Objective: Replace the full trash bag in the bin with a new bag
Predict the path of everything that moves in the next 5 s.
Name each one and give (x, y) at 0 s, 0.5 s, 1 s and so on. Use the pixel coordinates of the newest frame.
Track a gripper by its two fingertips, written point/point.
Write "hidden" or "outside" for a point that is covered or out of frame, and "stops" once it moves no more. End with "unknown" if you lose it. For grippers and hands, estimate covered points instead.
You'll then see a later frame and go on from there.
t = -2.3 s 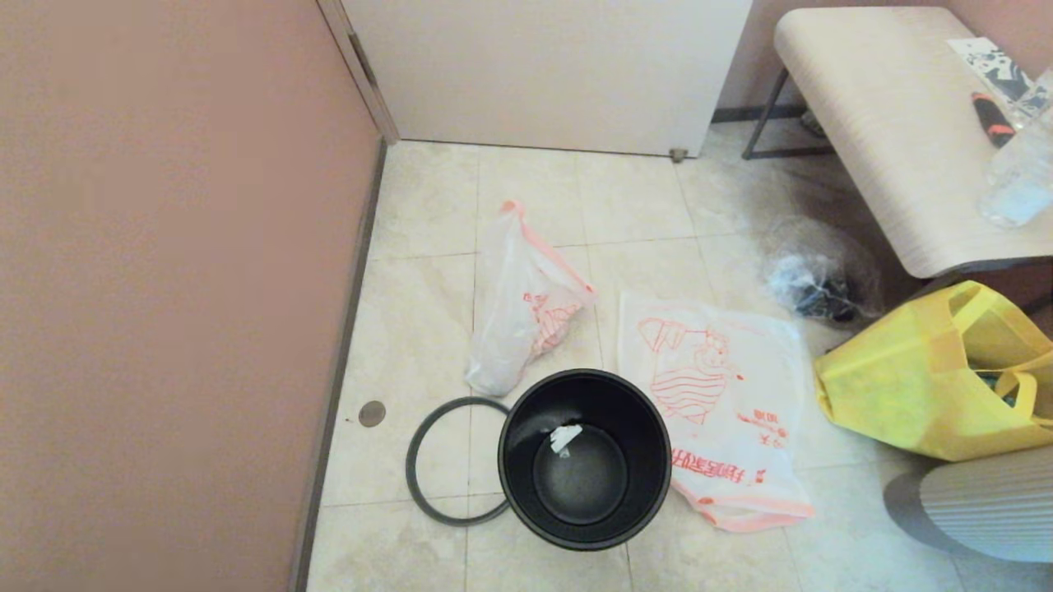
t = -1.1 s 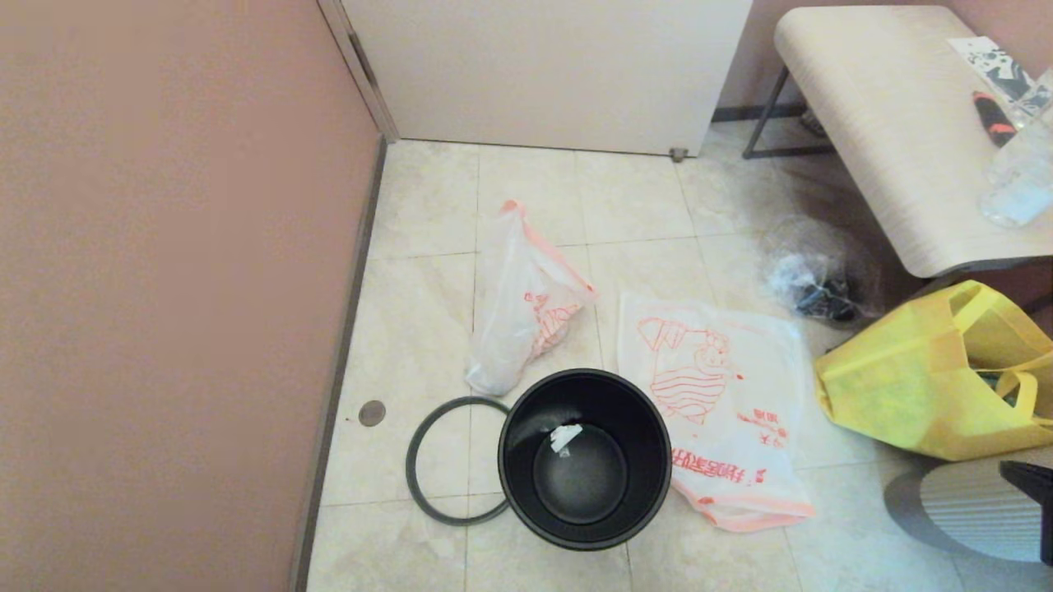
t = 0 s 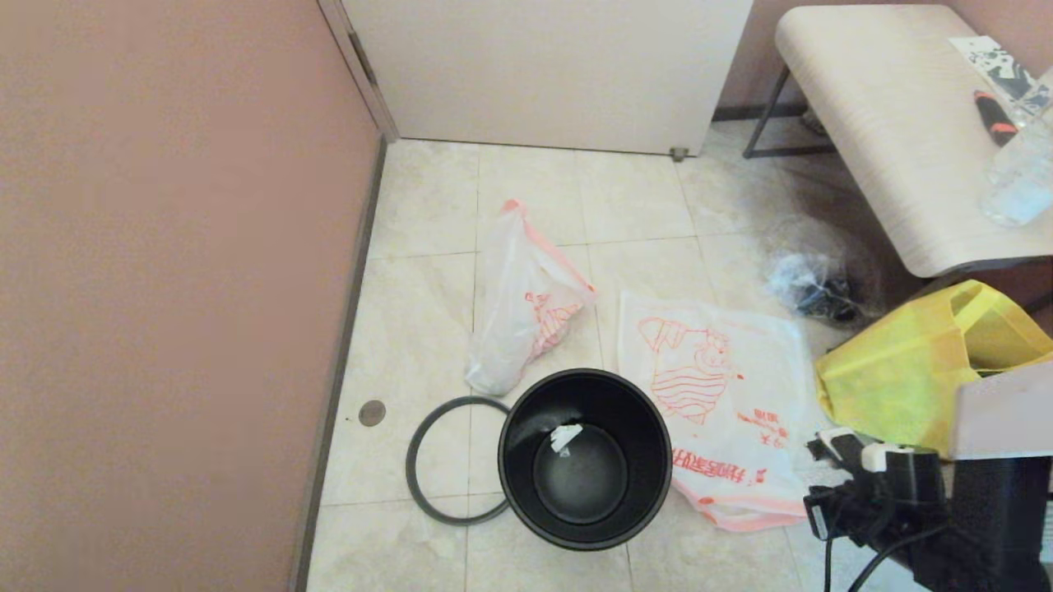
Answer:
white plastic bag with red print: (717, 408) (717, 408) (717, 408) (717, 408) (717, 408) (717, 408) (715, 405) (714, 396) (721, 382) stops
black round trash bin: (586, 459) (586, 459) (586, 459) (586, 459) (586, 459) (585, 459) (574, 456) (559, 450) stops
robot's right gripper: (818, 491)/(819, 491) (758, 475)/(759, 474) (730, 485)/(731, 484) (722, 488)/(723, 487) (729, 506)/(745, 493) (706, 500)/(735, 470) (678, 484)/(712, 447) (669, 459)/(706, 423) (703, 432)/(744, 400) (706, 404)/(752, 379) (690, 413)/(735, 386)

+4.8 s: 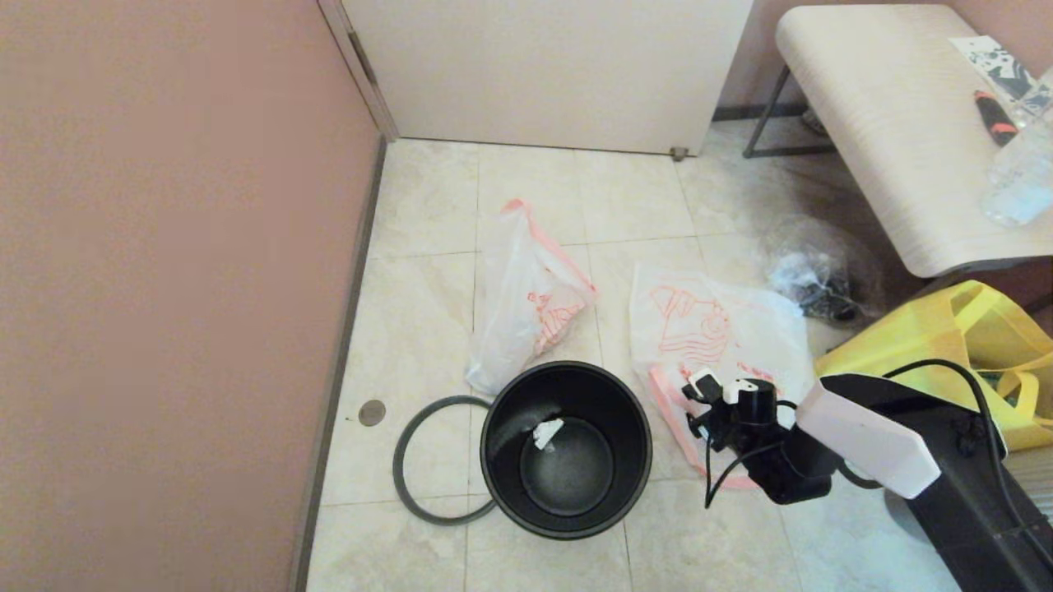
white plastic bag with red print: (721, 375) (721, 372) (722, 370) (722, 368) (722, 370) (716, 385) (710, 400) (713, 411) (730, 420) (742, 407) (706, 362)
robot's right gripper: (693, 411)/(738, 384) (687, 401)/(733, 376) (716, 384)/(746, 371) (726, 353)/(727, 353) (747, 371)/(748, 370) (754, 396)/(755, 396) (741, 403)/(742, 403) (755, 391)/(756, 391) (772, 372)/(773, 372) (822, 296)/(824, 296) (820, 268)/(821, 269)

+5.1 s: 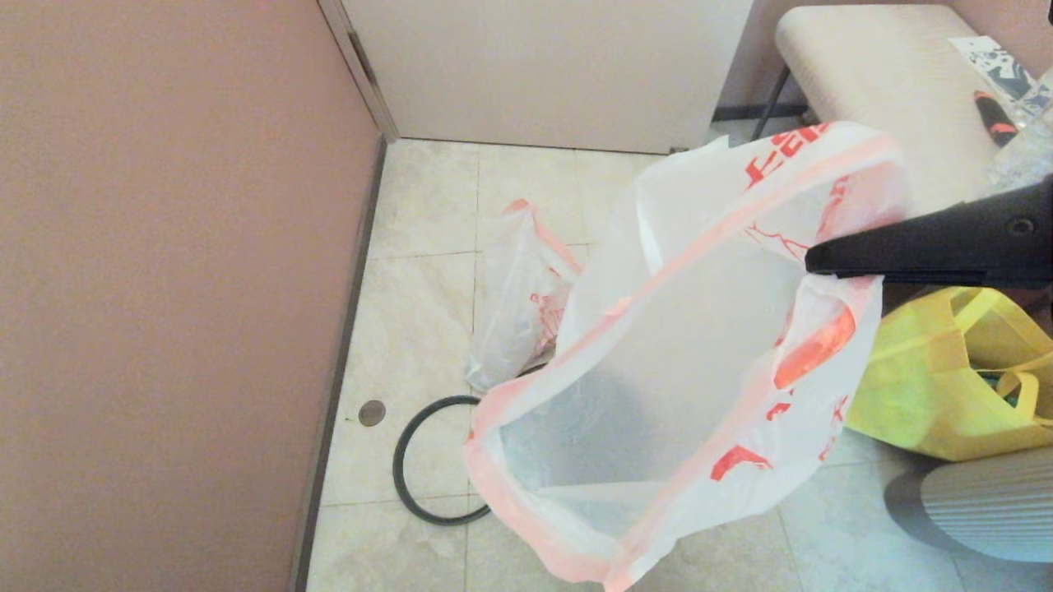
white plastic bag with red print: (691, 349) (575, 361) (481, 373) (413, 356) (407, 359) (437, 390) (469, 409) (527, 425) (591, 434) (636, 431) (645, 428)
robot's right gripper: (812, 247)/(813, 248) (623, 173)/(625, 174) (476, 194)/(478, 195) (416, 160)/(419, 162) (385, 206)/(387, 207) (464, 278)/(466, 278) (573, 287)/(574, 288) (683, 362)/(683, 362) (734, 372)/(734, 373) (800, 352)/(800, 353) (791, 369)/(791, 371)

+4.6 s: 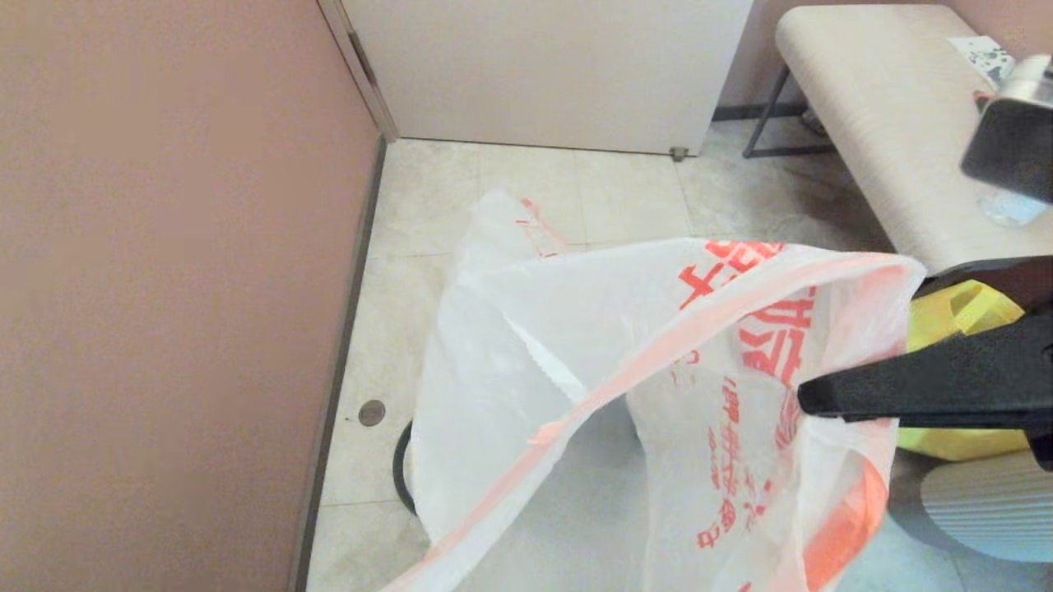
white plastic bag with red print: (645, 431) (645, 428) (568, 447) (553, 451) (550, 457) stops
robot's left gripper: outside outside outside outside outside (17, 573)/(19, 575) (329, 550)/(330, 553) (424, 486)/(446, 542) (463, 479)/(503, 556) (490, 467)/(491, 468) (497, 432)/(498, 433)
robot's right gripper: (798, 384)/(798, 386) (790, 356)/(790, 357) (694, 361)/(695, 362) (651, 373)/(653, 374) (646, 385)/(647, 386) (639, 394)/(641, 395) (625, 385)/(626, 386) (625, 384)/(627, 385) (624, 381)/(625, 381) (634, 368)/(635, 369) (622, 371)/(649, 378)

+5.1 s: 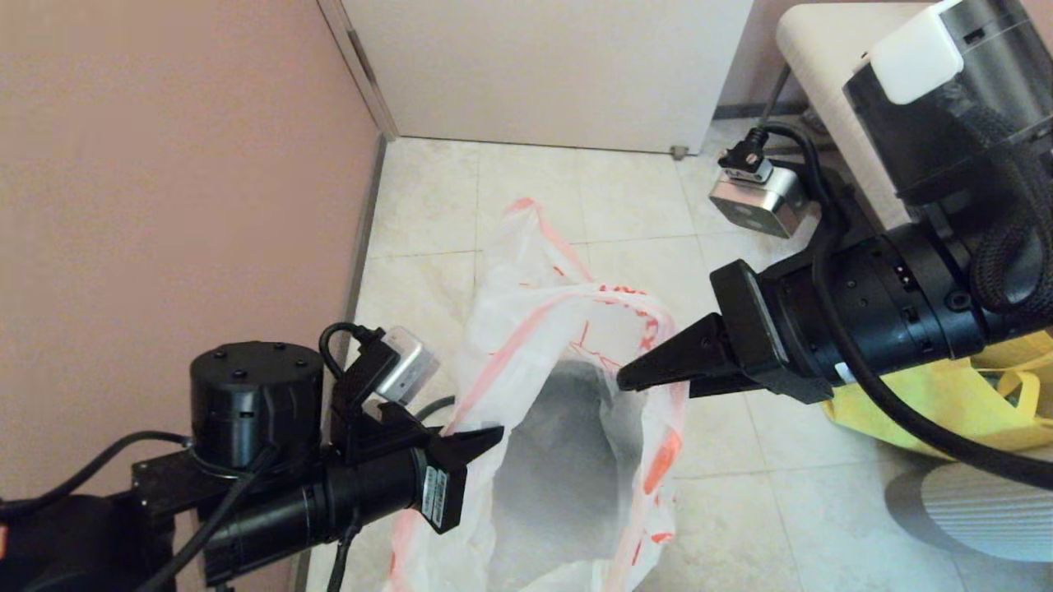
white plastic bag with red print: (546, 455) (550, 461) (553, 468) (557, 465) (558, 471) (538, 470) (529, 467) (527, 467) (525, 472) (511, 483) (503, 491)
robot's left gripper: (498, 428)/(499, 429) (483, 386)/(485, 387) (487, 415)/(488, 416) (491, 467)/(492, 468) (494, 516)/(495, 517) (489, 455)/(490, 456) (485, 434)/(486, 435) (490, 448)/(491, 448) (488, 447)/(489, 448) (473, 425)/(474, 425) (465, 413)/(465, 414)
robot's right gripper: (618, 374)/(654, 383) (732, 449)/(794, 439) (753, 304)/(775, 318) (652, 235)/(653, 236) (626, 236)/(627, 236) (582, 301)/(583, 302) (583, 343)/(585, 343) (604, 201)/(605, 201) (556, 280)/(557, 280) (546, 369)/(547, 369) (554, 461)/(554, 460)

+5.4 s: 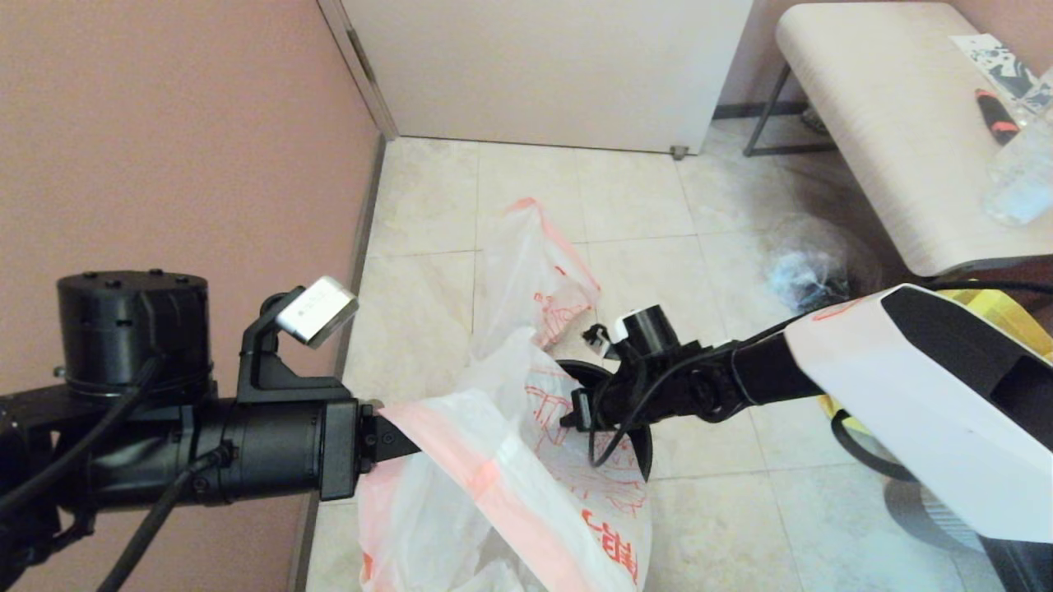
white plastic bag with red print: (505, 487) (515, 475) (518, 491) (519, 499) (519, 495) (520, 493) (529, 475) (538, 455) (545, 440) stops
robot's left gripper: (476, 424)/(477, 425) (483, 445)/(484, 446) (494, 482)/(494, 483) (498, 478)/(499, 478) (491, 413)/(492, 413) (502, 410)/(502, 410) (531, 389)/(532, 389) (539, 370)/(540, 370) (554, 351)/(555, 351) (554, 342)/(555, 342) (550, 335)/(552, 336)
robot's right gripper: (566, 417)/(567, 417) (613, 307)/(614, 308) (542, 312)/(542, 312) (523, 400)/(523, 400) (565, 429)/(566, 429) (592, 413)/(593, 413) (695, 375)/(696, 375) (718, 347)/(719, 348) (695, 310)/(696, 310) (647, 272)/(693, 272) (600, 297)/(668, 286)

